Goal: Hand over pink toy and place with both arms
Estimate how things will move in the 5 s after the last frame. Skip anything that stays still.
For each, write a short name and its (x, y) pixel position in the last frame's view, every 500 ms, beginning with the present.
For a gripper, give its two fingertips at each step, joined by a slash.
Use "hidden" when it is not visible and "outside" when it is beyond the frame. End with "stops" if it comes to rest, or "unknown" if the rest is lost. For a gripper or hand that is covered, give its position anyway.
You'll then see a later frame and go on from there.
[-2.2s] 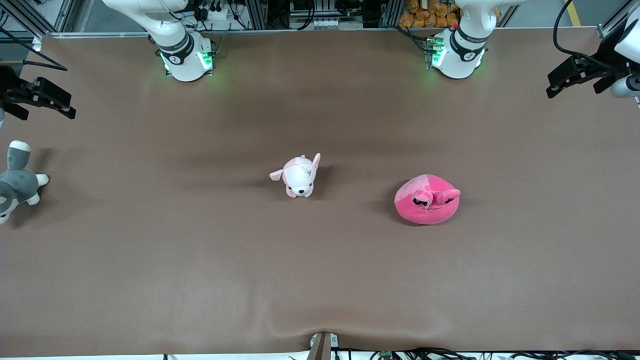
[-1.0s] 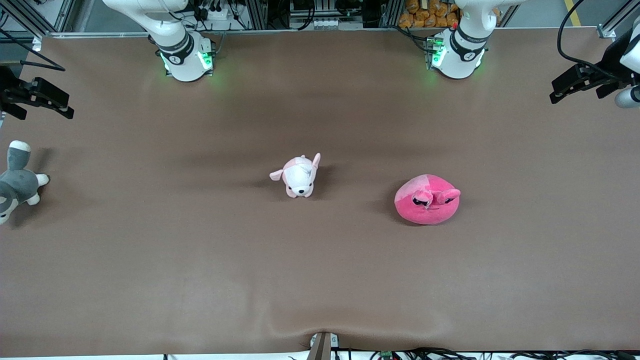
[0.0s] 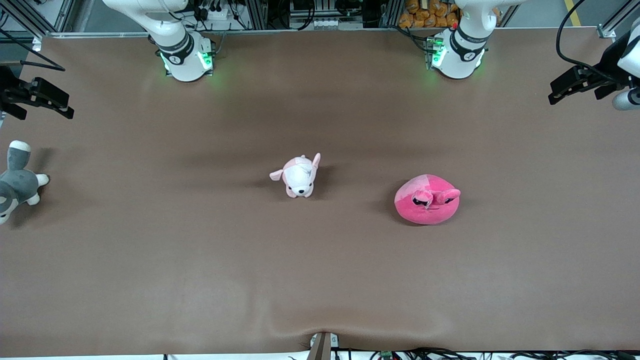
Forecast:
robot's left gripper: (554, 103)/(597, 97) (551, 104)/(594, 98) (553, 104)/(596, 98) (560, 103)/(602, 96) (555, 107)/(595, 98) (530, 123)/(562, 104) (501, 149)/(511, 115) (490, 187)/(482, 151) (478, 203)/(464, 172) (456, 205)/(445, 176) (446, 203)/(439, 185)
robot's right gripper: (27, 116)/(71, 115) (27, 116)/(71, 115) (29, 122)/(72, 122) (26, 142)/(66, 142) (56, 127)/(88, 139) (128, 113)/(145, 141) (203, 110)/(212, 145) (255, 127)/(256, 163) (260, 128)/(260, 164) (267, 126)/(268, 162) (272, 126)/(273, 161)

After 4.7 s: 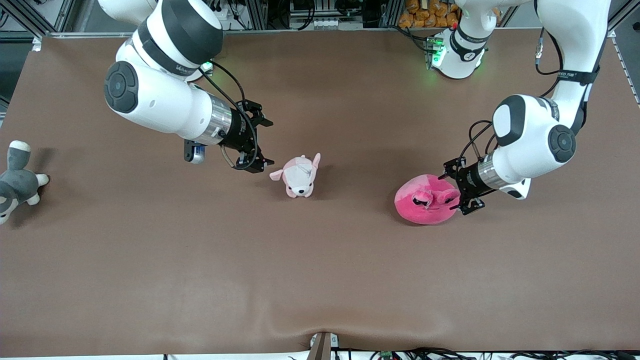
bright pink round plush toy: (427, 200) (428, 203) (428, 198) (417, 185) (391, 173) (364, 162) (356, 163) (355, 169) (350, 170) (331, 173) (271, 188)
robot's left gripper: (452, 205)/(441, 178) (445, 200)/(441, 190) (445, 193)/(444, 188) (433, 168)/(432, 165) (395, 146)/(394, 142) (372, 140)/(371, 136) (364, 157)/(363, 153) (353, 151)/(352, 147) (350, 149)/(349, 145) (347, 151)/(344, 140) (368, 157)/(366, 122)
robot's right gripper: (270, 126)/(271, 162) (274, 126)/(276, 161) (277, 125)/(279, 160) (279, 126)/(279, 161) (307, 139)/(301, 173) (318, 140)/(310, 174) (324, 136)/(313, 170) (329, 153)/(321, 176) (328, 164)/(327, 168) (320, 170)/(318, 174) (265, 178)/(264, 183)

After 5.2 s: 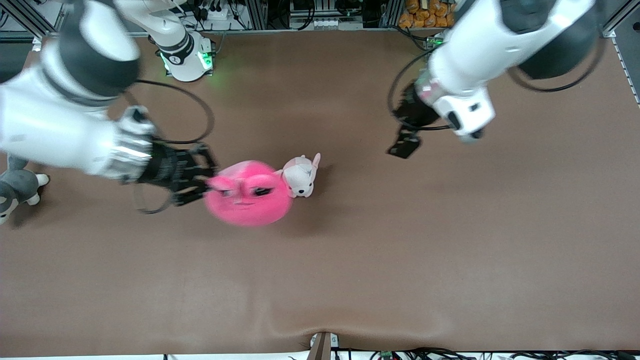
bright pink round plush toy: (248, 194) (158, 196) (142, 191) (140, 197) stops
robot's left gripper: (394, 151)/(398, 116) (474, 145)/(498, 117) (508, 131)/(545, 114) (552, 113)/(597, 106) (540, 94)/(584, 88) (538, 85)/(580, 78) (538, 84)/(581, 80) (541, 87)/(583, 83) (543, 89)/(586, 84) (544, 88)/(587, 84) (550, 88)/(594, 85)
robot's right gripper: (227, 183)/(225, 187) (129, 186)/(128, 190) (115, 183)/(115, 186) (101, 170)/(104, 189) (70, 159)/(80, 191) (57, 91)/(89, 112) (46, 88)/(86, 95) (30, 87)/(74, 92) (28, 95)/(72, 100) stops

